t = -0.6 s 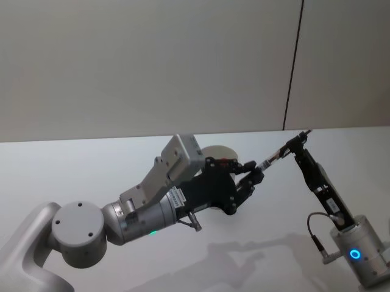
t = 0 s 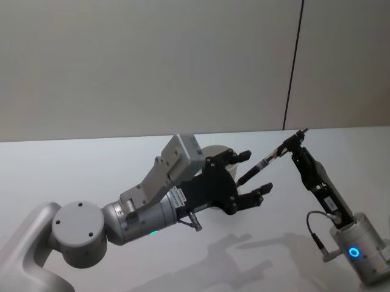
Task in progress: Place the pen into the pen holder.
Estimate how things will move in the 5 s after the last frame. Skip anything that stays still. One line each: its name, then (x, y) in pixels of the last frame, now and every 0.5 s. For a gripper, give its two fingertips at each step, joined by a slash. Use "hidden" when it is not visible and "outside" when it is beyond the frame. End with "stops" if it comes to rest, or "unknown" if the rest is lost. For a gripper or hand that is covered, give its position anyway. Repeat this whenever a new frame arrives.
black pen: (272, 158) (276, 147) (280, 136) (281, 128) (272, 125) (261, 124) (251, 125) (237, 135) (218, 158) (214, 162) (214, 162)
robot's right gripper: (290, 140)/(291, 139) (286, 134)/(288, 132) (293, 118)/(296, 115) (293, 109)/(296, 107) (279, 106)/(282, 104) (268, 106)/(271, 103) (258, 107)/(261, 105) (247, 109)/(250, 107) (234, 112)/(247, 103) (232, 115)/(256, 100) (239, 118)/(263, 102)

